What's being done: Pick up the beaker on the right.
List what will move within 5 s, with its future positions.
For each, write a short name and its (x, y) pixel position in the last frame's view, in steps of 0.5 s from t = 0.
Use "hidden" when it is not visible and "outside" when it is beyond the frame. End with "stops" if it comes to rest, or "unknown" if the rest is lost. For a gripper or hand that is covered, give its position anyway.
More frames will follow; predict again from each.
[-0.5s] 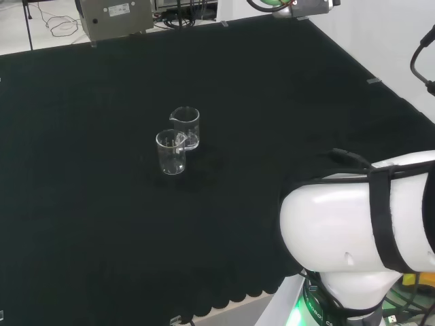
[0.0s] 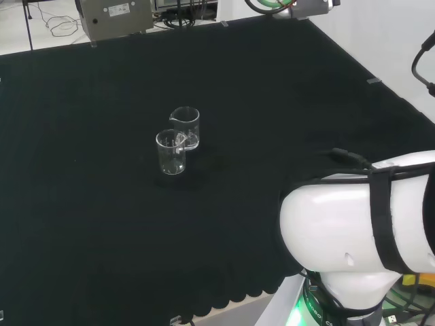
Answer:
robot's hand: outside outside outside (229, 9) (222, 51) (221, 68) (208, 79) (204, 91) (198, 97) (197, 111) (190, 118)

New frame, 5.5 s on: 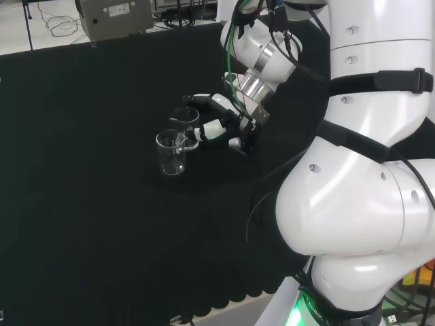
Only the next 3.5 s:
clear glass beaker: (185, 128) (185, 128) (185, 128) (185, 128) (186, 127) (194, 113) (207, 104) (215, 103)
robot's hand: (187, 120) (184, 122) (183, 123) (179, 120) (181, 123) (187, 108) (202, 98) (212, 102)

